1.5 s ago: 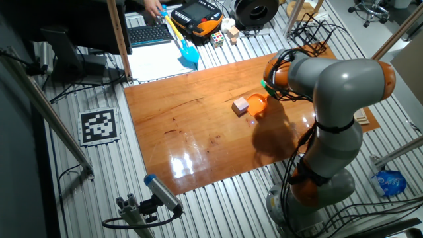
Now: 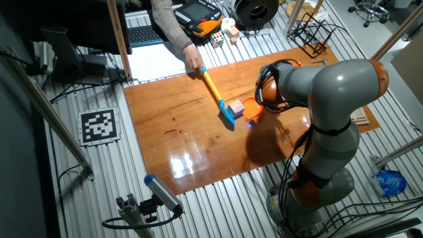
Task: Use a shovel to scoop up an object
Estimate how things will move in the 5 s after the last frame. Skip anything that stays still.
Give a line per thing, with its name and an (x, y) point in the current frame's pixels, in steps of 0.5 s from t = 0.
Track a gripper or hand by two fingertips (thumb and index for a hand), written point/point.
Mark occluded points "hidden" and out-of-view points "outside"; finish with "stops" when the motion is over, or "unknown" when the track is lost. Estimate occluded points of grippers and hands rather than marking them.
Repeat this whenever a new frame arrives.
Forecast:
blue toy shovel with yellow shaft: (218, 96) (217, 95) (227, 89) (222, 92) (217, 95) stops
orange toy shovel with green shaft: (270, 92) (269, 92) (270, 94) (269, 94) (268, 93) (265, 91) (263, 89) (259, 87) (254, 86) (252, 87) (251, 88)
wooden cube: (236, 108) (236, 108) (243, 106) (244, 107) (245, 107) (243, 104) (242, 101) (240, 98) (238, 98) (239, 101) (241, 103)
human hand: (202, 67)/(200, 73) (200, 66)/(198, 71) (204, 66)/(200, 71) (201, 67)/(200, 73) (198, 66)/(199, 73) (192, 56)/(191, 62) (186, 45)/(183, 51) (178, 35)/(175, 40) (166, 26)/(163, 31) (156, 19)/(153, 25) (148, 13)/(145, 18)
gripper: (271, 90)/(273, 92) (270, 90)/(272, 93) (270, 91)/(272, 93) (269, 91)/(271, 94) (268, 92)/(270, 95) (267, 92)/(269, 95) (266, 89)/(268, 91) (261, 84)/(264, 86) (255, 82)/(258, 84) (252, 83)/(255, 84) (250, 83)/(253, 84)

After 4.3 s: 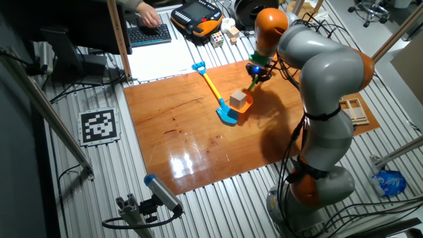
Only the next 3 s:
orange toy shovel with green shaft: (252, 87) (252, 87) (250, 88) (250, 90) (251, 93) (249, 94) (248, 95)
wooden cube: (238, 100) (240, 102) (243, 104) (247, 106) (250, 109) (253, 111) (255, 112)
human hand: (159, 22)/(157, 28) (151, 15)/(147, 20) (144, 12)/(141, 16) (140, 13)/(137, 17) (141, 14)/(138, 19) (150, 20)/(148, 25) (156, 23)/(154, 29)
gripper: (253, 82)/(256, 84) (251, 83)/(254, 84) (248, 83)/(251, 84) (248, 85)/(251, 85) (247, 87)/(251, 87) (245, 92)/(248, 91) (244, 94)/(247, 93)

